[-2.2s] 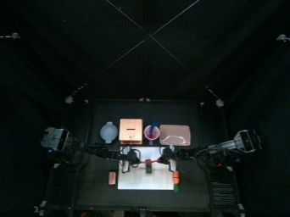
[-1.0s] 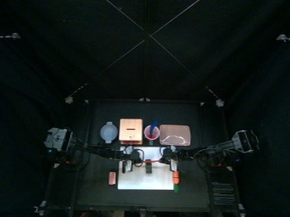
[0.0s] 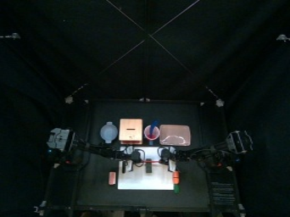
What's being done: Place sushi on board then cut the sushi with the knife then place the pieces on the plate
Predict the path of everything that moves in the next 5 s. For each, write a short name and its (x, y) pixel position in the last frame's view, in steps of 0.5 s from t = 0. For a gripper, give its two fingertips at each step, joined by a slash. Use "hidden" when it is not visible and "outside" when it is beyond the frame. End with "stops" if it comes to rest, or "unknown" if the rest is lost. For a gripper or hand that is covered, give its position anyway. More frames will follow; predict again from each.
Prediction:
red knife: (152, 162) (151, 162) (152, 158) (153, 158) (153, 162) (153, 164) (152, 165) (152, 167) (152, 168) (153, 168) (154, 170)
robot's left gripper: (142, 160)/(141, 164) (142, 160)/(142, 164) (142, 157)/(142, 161) (143, 157)/(142, 160) (141, 163)/(140, 167) (141, 164)/(140, 168) (141, 164)/(140, 168) (142, 165)/(141, 169) (141, 167)/(141, 171) (142, 166)/(141, 170) (141, 170)/(140, 174)
robot's right gripper: (164, 162)/(164, 161) (164, 162)/(164, 162) (164, 159)/(164, 158) (163, 159)/(163, 158) (163, 163)/(163, 162) (164, 164)/(164, 163) (164, 165)/(164, 164) (164, 166)/(164, 165) (163, 168)/(164, 167) stops

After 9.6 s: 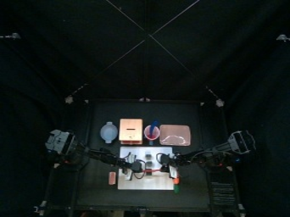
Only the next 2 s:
robot's right gripper: (164, 170)/(164, 169) (164, 172)/(164, 171) (164, 174)/(164, 173) (164, 176)/(164, 175) (162, 172)/(162, 171)

